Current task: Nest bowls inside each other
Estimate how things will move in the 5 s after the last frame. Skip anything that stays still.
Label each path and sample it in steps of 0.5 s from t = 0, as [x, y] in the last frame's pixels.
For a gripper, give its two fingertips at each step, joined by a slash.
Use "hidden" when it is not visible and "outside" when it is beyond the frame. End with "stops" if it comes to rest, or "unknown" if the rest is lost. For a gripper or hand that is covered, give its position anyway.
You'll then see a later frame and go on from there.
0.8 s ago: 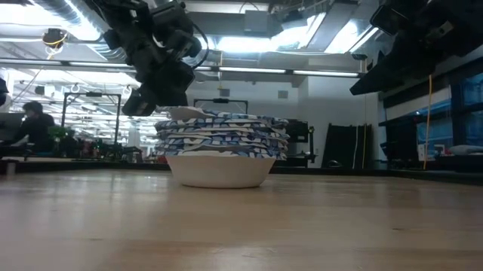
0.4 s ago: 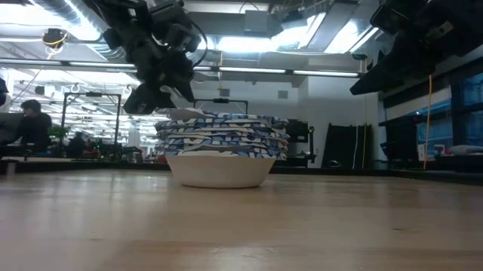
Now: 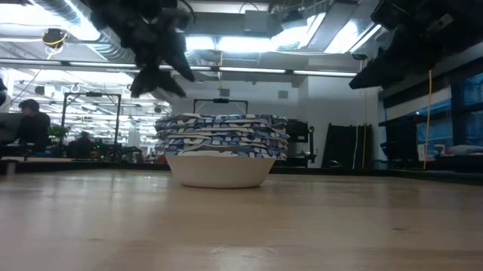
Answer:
robot's left gripper: [183, 97]/[191, 84] [173, 23]/[175, 10] [149, 18]/[152, 8] [143, 51]/[146, 43] [135, 75]/[138, 68] [132, 92]/[136, 85] [131, 97]/[135, 90] stops
robot's right gripper: [351, 88]/[347, 92] [336, 16]/[334, 22] [343, 45]/[344, 48] [349, 65]/[349, 68] [354, 84]/[355, 88] [356, 96]/[357, 100] [357, 101]/[358, 105] [359, 109]/[360, 112] [360, 110]/[360, 113] [361, 114]/[362, 116] [362, 114]/[362, 116]

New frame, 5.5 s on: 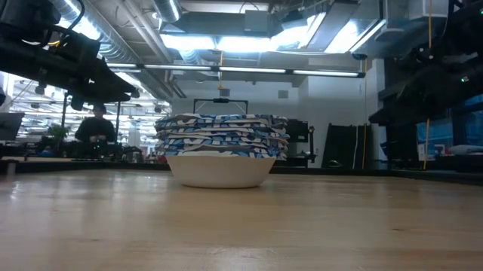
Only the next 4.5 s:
robot's right gripper: [365, 122]/[365, 123] [374, 139]/[374, 139] [361, 117]/[361, 118] [362, 115]/[364, 116] [362, 115]/[363, 117] [362, 97]/[362, 99] [363, 93]/[364, 96] stops

